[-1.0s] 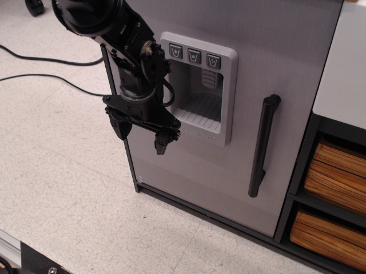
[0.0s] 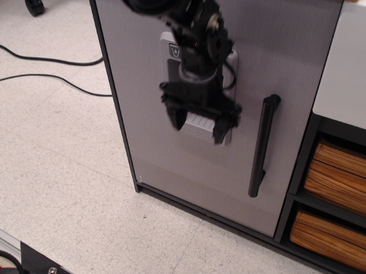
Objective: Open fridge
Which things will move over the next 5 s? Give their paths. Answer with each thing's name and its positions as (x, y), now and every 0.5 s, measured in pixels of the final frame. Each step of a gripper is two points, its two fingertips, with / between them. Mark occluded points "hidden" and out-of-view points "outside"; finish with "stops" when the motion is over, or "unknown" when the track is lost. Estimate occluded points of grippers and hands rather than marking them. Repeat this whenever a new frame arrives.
gray toy fridge door: (214, 103) (214, 103) (214, 103) (214, 103) (211, 106) (206, 111) (200, 114) (195, 118) stops
black robot gripper: (178, 130)/(218, 143) (205, 122)/(247, 136) (233, 115)/(276, 129) (253, 112)/(284, 123) (250, 120)/(268, 125) (224, 145)/(247, 155) (193, 173)/(226, 191) (163, 200)/(204, 226) (233, 222)/(278, 253) (278, 207)/(325, 235) (284, 182)/(329, 208)

